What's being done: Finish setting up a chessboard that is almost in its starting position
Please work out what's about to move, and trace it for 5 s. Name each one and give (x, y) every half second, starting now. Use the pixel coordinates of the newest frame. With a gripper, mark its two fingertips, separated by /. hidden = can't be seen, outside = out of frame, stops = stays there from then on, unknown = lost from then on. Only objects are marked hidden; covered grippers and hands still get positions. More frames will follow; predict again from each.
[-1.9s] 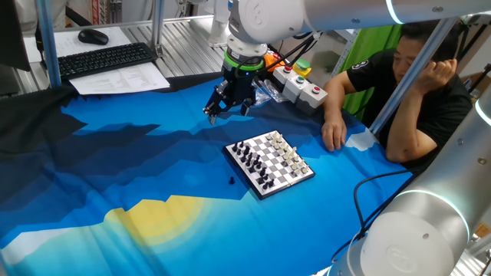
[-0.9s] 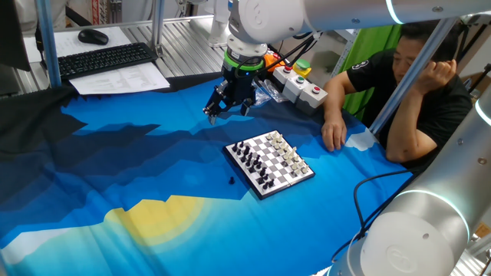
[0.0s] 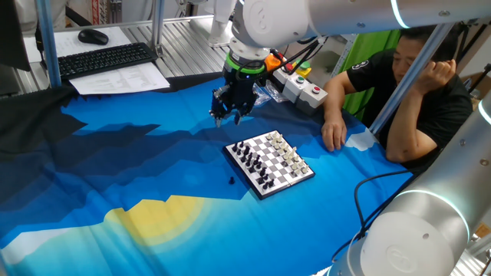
gripper: (218, 125)/(234, 123) (224, 128)/(225, 127) (224, 132)/(224, 132) (233, 147)/(233, 147) (229, 150)/(230, 149) (223, 157)/(235, 152) (225, 169)/(237, 163) (228, 175)/(234, 171) (226, 178)/(237, 172) (229, 179)/(235, 176) (229, 181)/(234, 177)

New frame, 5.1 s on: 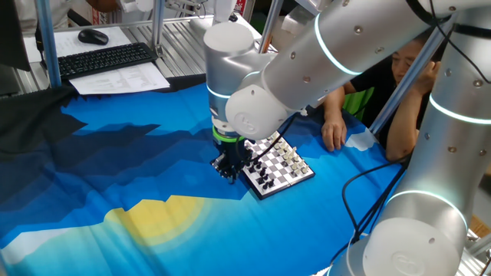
black chess piece: (232, 180) (232, 180) (238, 166) (238, 164) (239, 161) (241, 160) (247, 165) (260, 173) stops
gripper: (230, 180)/(233, 178) (231, 176)/(233, 175) (239, 164)/(241, 163) (238, 162)/(239, 161) (239, 163)/(241, 162) (238, 163)/(240, 162) (251, 167)/(252, 166) (258, 172)/(259, 171) stops

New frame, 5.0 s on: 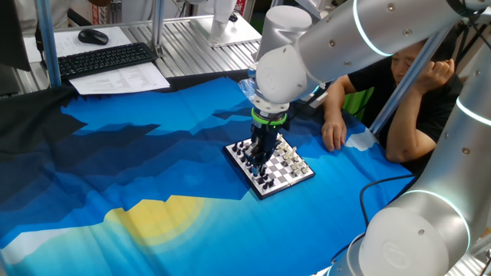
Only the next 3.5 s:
gripper: (256, 172)/(257, 171) (256, 172)/(257, 171) (256, 173)/(258, 172) (256, 173)/(257, 172) (255, 174)/(259, 171) (256, 170)/(260, 167) (252, 164)/(252, 163) (240, 162)/(240, 162)

